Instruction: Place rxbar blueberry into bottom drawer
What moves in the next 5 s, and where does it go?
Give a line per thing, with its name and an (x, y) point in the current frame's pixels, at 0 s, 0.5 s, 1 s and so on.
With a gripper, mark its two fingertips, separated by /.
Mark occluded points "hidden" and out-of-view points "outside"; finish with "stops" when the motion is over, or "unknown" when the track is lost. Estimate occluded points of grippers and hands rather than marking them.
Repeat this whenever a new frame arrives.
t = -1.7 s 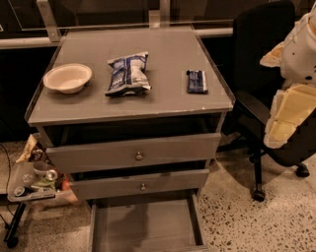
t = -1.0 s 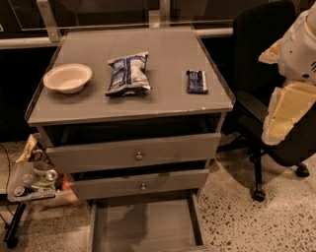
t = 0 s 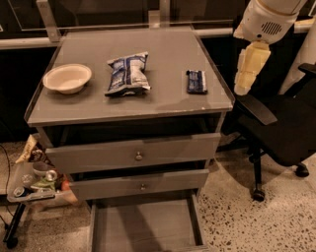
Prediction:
robot gripper with yellow fingers: (240, 93)/(235, 35) (235, 90)/(229, 34) (225, 87)/(216, 34) (214, 84)/(204, 36) (212, 86)/(203, 42) (210, 89)/(202, 48) (206, 94)/(198, 53) (203, 99)/(195, 60) (203, 101)/(196, 63) (202, 100)/(195, 69) (202, 99)/(195, 72)

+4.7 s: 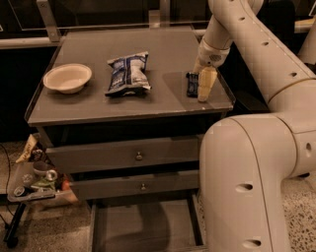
blue RXBAR blueberry bar: (197, 85) (197, 86) (198, 87) (198, 88) (198, 88) (204, 85) (208, 92) (208, 92) (205, 83) (205, 75) (205, 78)
robot gripper with yellow fingers: (202, 100)/(195, 71) (202, 99)/(195, 73) (202, 98)/(195, 75) (201, 98)/(196, 76) (202, 97)/(196, 76) (206, 90)/(202, 75) (210, 94)/(207, 81) (209, 90)/(207, 80) (207, 72)/(205, 67) (207, 63)/(205, 59) (207, 67)/(205, 62)

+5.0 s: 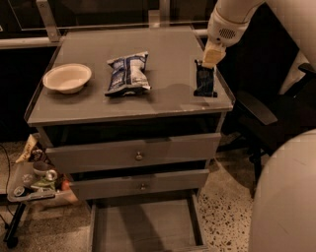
blue RXBAR blueberry bar: (205, 78) (207, 91) (208, 104) (209, 117) (199, 141) (188, 164) (183, 175) (177, 187) (169, 205) (166, 210) (162, 215)
robot gripper with yellow fingers: (207, 67)/(205, 62) (209, 79)/(207, 75) (211, 92)/(209, 87) (212, 105)/(209, 100) (201, 130)/(199, 125) (189, 153)/(187, 148) (186, 165)/(184, 160) (181, 177)/(179, 172) (174, 195)/(172, 190) (171, 201)/(169, 195) (168, 206)/(166, 201)

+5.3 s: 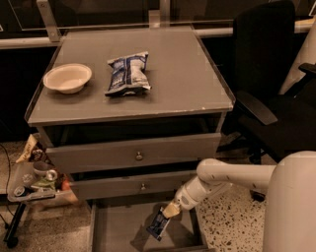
blue RXBAR blueberry bar: (159, 224) (157, 224) (154, 223) (152, 222) (149, 222) (148, 221) (146, 221) (145, 220) (146, 220) (148, 221) (150, 222)
robot gripper with yellow fingers: (165, 215)/(164, 210) (164, 215)/(163, 211) (162, 216)/(161, 211) (159, 216)/(158, 212) (157, 217)/(156, 213) (155, 216)/(154, 212) (153, 216)/(152, 212) (152, 216)/(152, 212) (152, 216)/(152, 212) (150, 216)/(152, 212) (148, 216)/(153, 213)

